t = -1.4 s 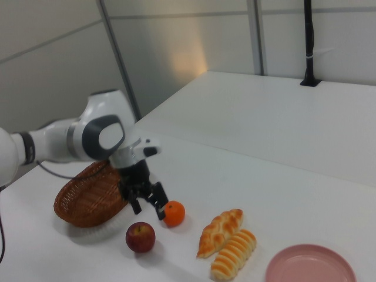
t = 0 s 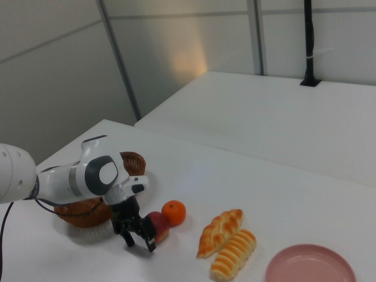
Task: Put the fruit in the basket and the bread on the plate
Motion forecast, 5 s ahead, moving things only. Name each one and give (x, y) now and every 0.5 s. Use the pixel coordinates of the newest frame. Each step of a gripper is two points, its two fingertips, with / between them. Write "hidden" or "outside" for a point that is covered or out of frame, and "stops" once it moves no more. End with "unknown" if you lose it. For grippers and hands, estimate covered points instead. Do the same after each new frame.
red apple: (156, 227) (161, 230) (158, 226) (129, 200) (100, 173) (101, 181) (103, 188) (107, 190) stops
gripper: (152, 249)/(133, 246) (166, 230)/(147, 226) (177, 236)/(159, 233) (175, 214)/(157, 210) (111, 178)/(94, 175) (89, 183)/(72, 181) (85, 186)/(70, 184) (150, 189)/(137, 181) (216, 227)/(200, 212) (237, 239)/(219, 226) (230, 232)/(213, 221)

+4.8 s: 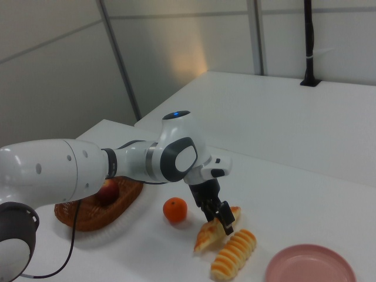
pointed braided bread: (217, 229) (222, 223) (227, 217) (264, 241) (309, 272) (324, 279) (330, 281) (332, 281) stops
gripper: (230, 232)/(212, 221) (231, 242)/(215, 231) (229, 229)/(223, 222) (257, 219)/(254, 214) outside/(305, 275) outside/(318, 276) outside/(307, 259) (235, 215)/(215, 196) (190, 210)/(173, 199) (181, 213)/(166, 203) (181, 219)/(168, 211)

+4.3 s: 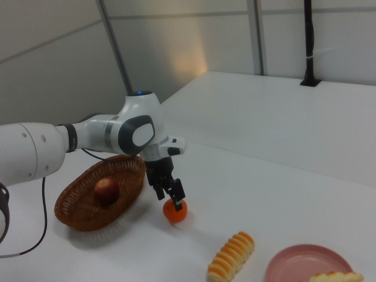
orange: (175, 210) (175, 208) (160, 207) (126, 206) (92, 204) (89, 202) (86, 199) (85, 198) (85, 198) (85, 198) hidden
striped bread roll: (231, 257) (231, 257) (231, 257) (231, 257) (231, 257) (231, 257) (231, 257) (235, 252) (242, 243) (249, 235) (265, 243)
gripper: (179, 209)/(163, 199) (184, 220)/(168, 210) (177, 201)/(164, 194) (114, 176)/(100, 171) (97, 192)/(84, 187) (131, 187)/(119, 179) (209, 216)/(190, 206) (238, 243)/(215, 231) (243, 267)/(220, 253) (250, 248)/(239, 238) (293, 246)/(287, 234)

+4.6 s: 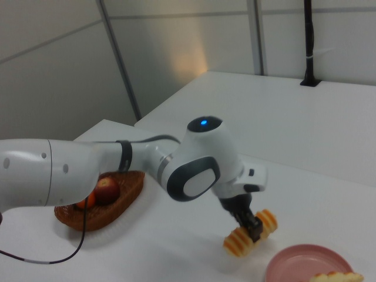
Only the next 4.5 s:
striped bread roll: (251, 233) (268, 246) (286, 258) (304, 271) stops
gripper: (257, 238)/(248, 229) (299, 257)/(293, 244) (303, 273)/(293, 255) (309, 278)/(289, 249) (243, 233)/(222, 214) (177, 204)/(155, 196) (173, 189)/(148, 179) (171, 187)/(146, 177) (174, 188)/(148, 178) (175, 189)/(149, 178)

